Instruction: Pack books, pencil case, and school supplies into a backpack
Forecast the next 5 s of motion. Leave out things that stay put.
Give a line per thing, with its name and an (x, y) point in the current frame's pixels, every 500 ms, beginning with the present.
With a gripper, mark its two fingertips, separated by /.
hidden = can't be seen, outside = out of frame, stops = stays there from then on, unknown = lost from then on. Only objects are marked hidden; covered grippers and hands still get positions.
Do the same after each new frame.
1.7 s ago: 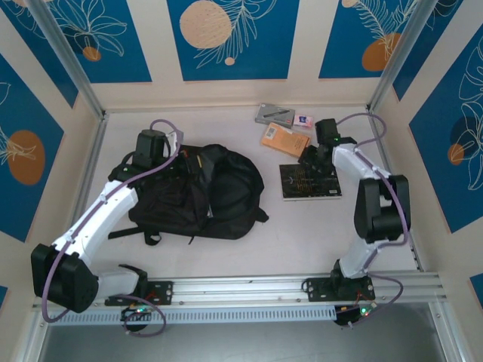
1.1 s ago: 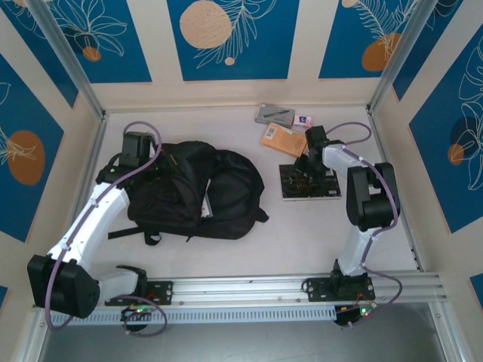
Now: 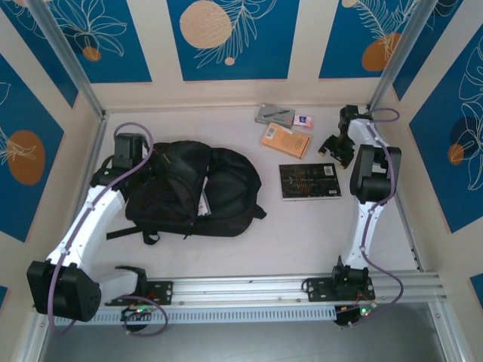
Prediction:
black backpack: (193, 189) (189, 189) (184, 189) (179, 189) stops
black book: (310, 181) (296, 197) (282, 212) (276, 219) (276, 219) (276, 219) (276, 219) (277, 217) (277, 216) (275, 213) (273, 211)
left gripper: (170, 160)/(169, 163) (163, 162)/(162, 165) (163, 160)/(162, 164) (192, 155)/(191, 161) (237, 196)/(233, 205) (257, 228)/(252, 235) (259, 231)/(254, 235) (260, 219)/(255, 223) (261, 209)/(256, 213) stops
right gripper: (321, 154)/(342, 168) (313, 178)/(332, 192) (303, 199)/(320, 212) (287, 204)/(301, 215) (280, 195)/(292, 202) (278, 193)/(290, 200) (282, 198)/(293, 207) (288, 204)/(296, 214) (291, 208)/(298, 220) (284, 204)/(294, 217) (277, 201)/(290, 215)

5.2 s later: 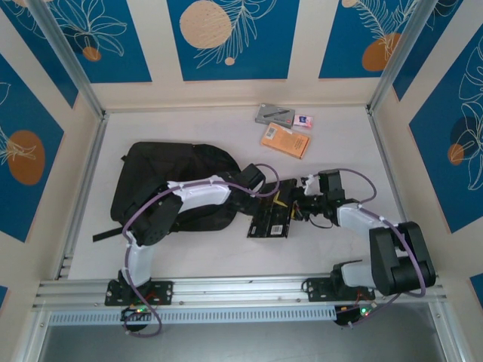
black book: (272, 210) (279, 210) (281, 192) (264, 202) (260, 201) (242, 183) (226, 159) (222, 152) (222, 154) (230, 164) (265, 179)
left gripper: (260, 208)/(255, 214) (263, 204)/(257, 211) (262, 184)/(255, 192) (256, 192)/(251, 198) (251, 194)/(250, 196) (234, 181)/(233, 184) (217, 162)/(217, 165) (211, 155)/(211, 158) (211, 157)/(211, 160) (216, 164)/(217, 172) (234, 180)/(230, 190)
right gripper: (274, 200)/(288, 214) (282, 206)/(288, 210) (285, 189)/(286, 192) (269, 199)/(270, 201) (266, 198)/(268, 201) (263, 194)/(265, 201) (242, 181)/(244, 188) (234, 172)/(236, 176) (239, 170)/(240, 174) (245, 177)/(246, 180) (274, 190)/(275, 193)

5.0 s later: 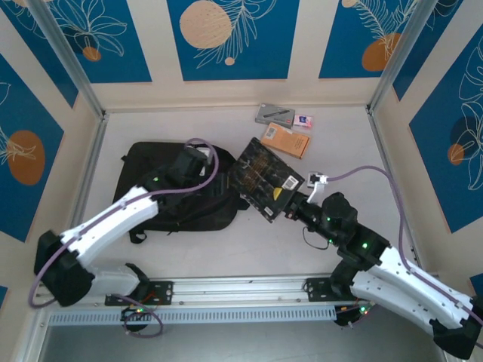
black backpack: (177, 186) (177, 186) (177, 186) (177, 187) (178, 188) (178, 189) (179, 189) (181, 189) (184, 191) (198, 201) (204, 205)
black book: (265, 179) (299, 177) (298, 179) (278, 181) (253, 182) (232, 184) (229, 188) (232, 192) (240, 195) (237, 204) (229, 203)
left gripper: (234, 180)/(230, 190) (243, 190)/(237, 197) (238, 189)/(234, 196) (228, 186)/(226, 191) (218, 182)/(216, 186) (208, 178)/(208, 181) (205, 172)/(205, 175) (208, 171)/(208, 174) (215, 172)/(215, 175) stops
right gripper: (274, 190)/(275, 193) (304, 190)/(305, 193) (304, 190)/(304, 193) (285, 189)/(286, 192) (262, 188)/(263, 191) (243, 188)/(244, 191) (238, 190)/(239, 193) (242, 194)/(243, 197) (252, 198)/(253, 201) (250, 202)/(250, 205) (240, 201)/(240, 204)

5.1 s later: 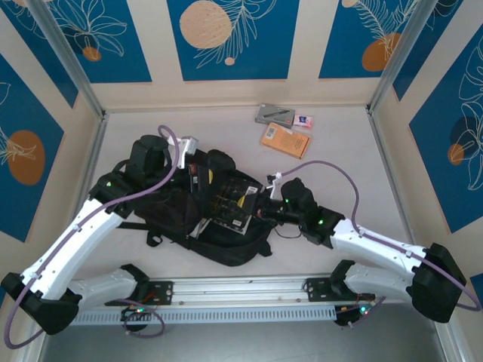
black backpack: (204, 205) (204, 204) (204, 204) (205, 203) (201, 194) (195, 187) stops
black book: (228, 202) (218, 196) hidden hidden hidden hidden hidden hidden hidden hidden hidden
left gripper: (213, 175)/(213, 178) (216, 173)/(216, 176) (217, 173)/(217, 176) (205, 166)/(205, 169) (184, 158)/(183, 161) (172, 154)/(171, 157) (196, 169)/(196, 172) (212, 177)/(212, 180) (225, 182)/(223, 185) (225, 182)/(223, 186) (221, 183)/(220, 187)
right gripper: (238, 201)/(239, 204) (228, 198)/(229, 201) (215, 194)/(217, 199) (220, 190)/(223, 198) (236, 186)/(240, 193) (256, 175)/(260, 181) (275, 142)/(281, 149) (281, 137)/(290, 143) (284, 140)/(296, 145) (285, 154)/(298, 157) (293, 137)/(307, 145)

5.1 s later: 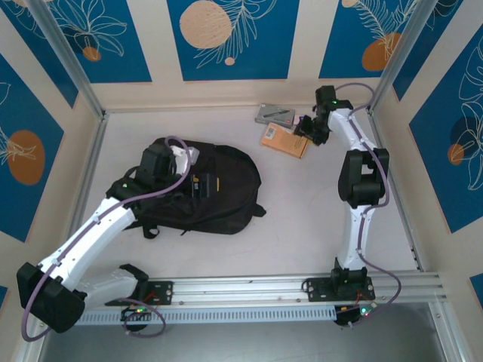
orange book: (286, 140) (286, 140) (277, 147) (264, 166) (259, 176) (258, 177) (256, 179) (252, 184) (250, 187) stops
right gripper: (295, 134)/(309, 143) (296, 124)/(309, 132) (285, 135)/(300, 141) (275, 158)/(291, 164) (269, 171)/(285, 177) (264, 171)/(279, 176) (260, 173)/(273, 176) (259, 174)/(270, 180) (256, 177)/(264, 187) (257, 183)/(267, 192) (261, 187)/(273, 194)

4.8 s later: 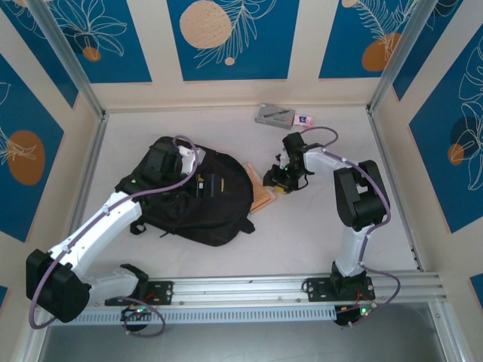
black backpack: (188, 192) (185, 193) (181, 195) stops
orange book: (250, 187) (244, 189) (238, 191) (232, 193) (250, 177) (255, 167) (244, 168) (232, 167) (214, 164) (206, 162) (202, 162)
left gripper: (225, 184)/(223, 188) (225, 184)/(224, 188) (225, 185)/(224, 188) (226, 185)/(224, 189) (229, 181)/(227, 186) (233, 171)/(226, 181) (237, 161)/(226, 174) (230, 163)/(225, 169) (211, 162)/(211, 165) (203, 160)/(202, 164) (198, 161)/(195, 172)
right gripper: (263, 186)/(276, 192) (257, 190)/(267, 196) (252, 195)/(258, 201) (246, 201)/(250, 206) (262, 185)/(265, 188) (267, 176)/(269, 179) (260, 177)/(262, 183) (253, 182)/(257, 190) (237, 183)/(242, 193) (221, 174)/(227, 187) (217, 171)/(220, 177)

